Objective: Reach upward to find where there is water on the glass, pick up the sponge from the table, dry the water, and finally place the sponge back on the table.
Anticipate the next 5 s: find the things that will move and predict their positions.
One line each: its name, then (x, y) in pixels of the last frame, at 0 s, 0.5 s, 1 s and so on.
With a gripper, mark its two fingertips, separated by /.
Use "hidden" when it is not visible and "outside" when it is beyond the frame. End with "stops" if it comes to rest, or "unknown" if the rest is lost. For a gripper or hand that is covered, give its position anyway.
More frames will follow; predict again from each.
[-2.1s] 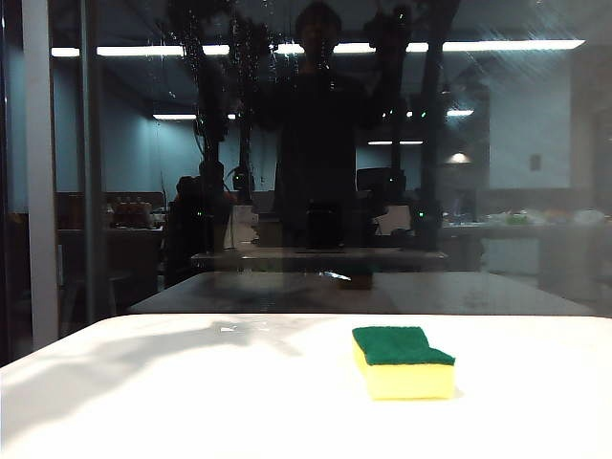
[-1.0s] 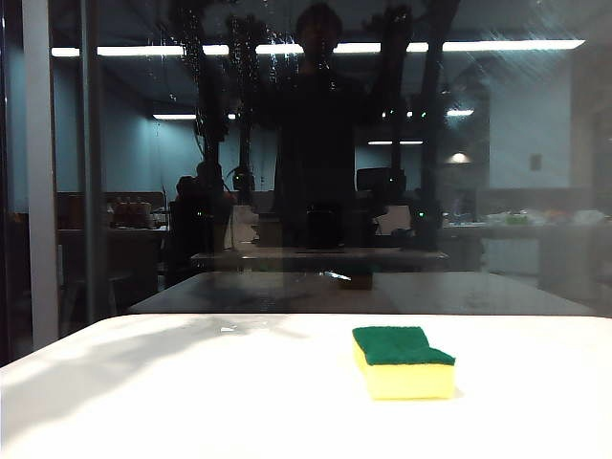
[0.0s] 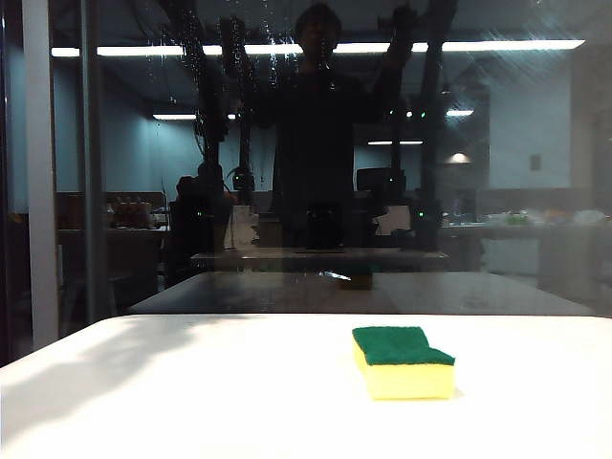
robot's left gripper: outside outside outside outside outside (125, 148)/(182, 75) (232, 259)/(294, 200) (304, 337)/(371, 287) (339, 332)/(404, 288) (359, 355)/(429, 313) (352, 373)/(427, 338)

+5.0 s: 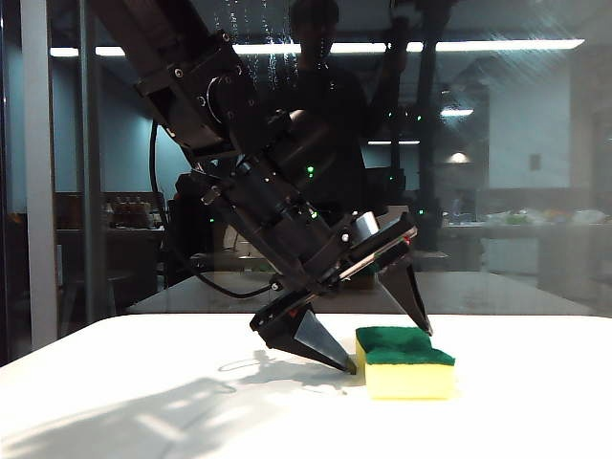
green and yellow sponge: (404, 363) (407, 363) (413, 350) (429, 147) hidden hidden hidden hidden hidden hidden hidden
robot's left gripper: (352, 373)/(427, 338) (379, 372)/(399, 363) (399, 350)/(402, 348) (422, 144)/(424, 142) outside outside outside outside outside outside outside

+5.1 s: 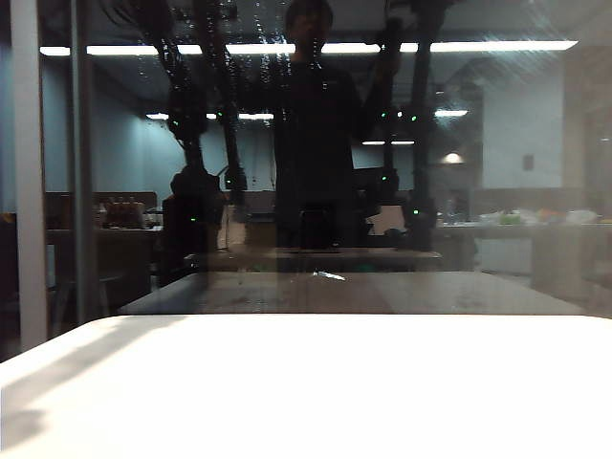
green and yellow sponge: hidden hidden hidden (295, 10) (242, 8) (181, 3) (176, 4) (253, 28) (323, 71) (287, 58) (214, 27)
robot's left gripper: outside outside outside outside outside outside outside (257, 10)/(259, 9) (322, 68)/(324, 68) (278, 57)/(280, 56) (209, 25)/(211, 25)

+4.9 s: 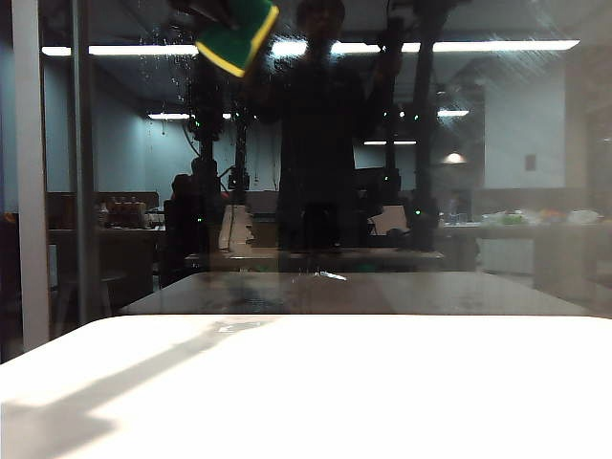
green and yellow sponge: (238, 32) (153, 15) (125, 11) hidden hidden hidden hidden hidden (76, 67) (93, 166) (195, 242)
robot's left gripper: (230, 30)/(232, 30) (142, 1)/(144, 1) outside outside outside outside outside outside (68, 71)/(69, 68) (88, 156)/(90, 154) (189, 230)/(191, 228)

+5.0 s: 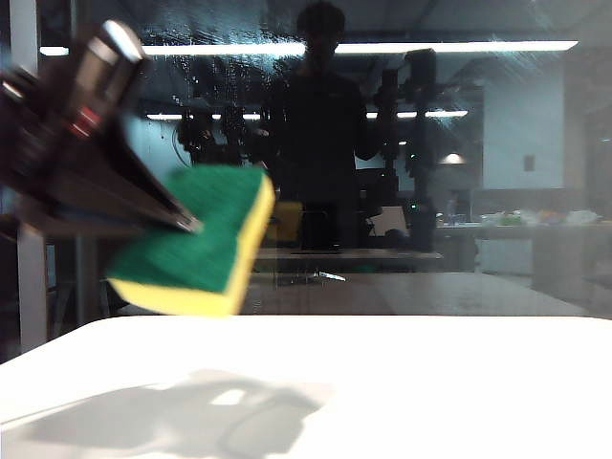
green and yellow sponge: (195, 241) (239, 332) (240, 369) (229, 397) (237, 397) stops
robot's left gripper: (188, 230)/(190, 227) (231, 320)/(234, 318) (234, 356)/(241, 349) (199, 391)/(265, 335) (227, 328)/(284, 280) (177, 277)/(235, 258) (154, 153)/(186, 146) (52, 124)/(74, 121) outside/(15, 71) outside outside

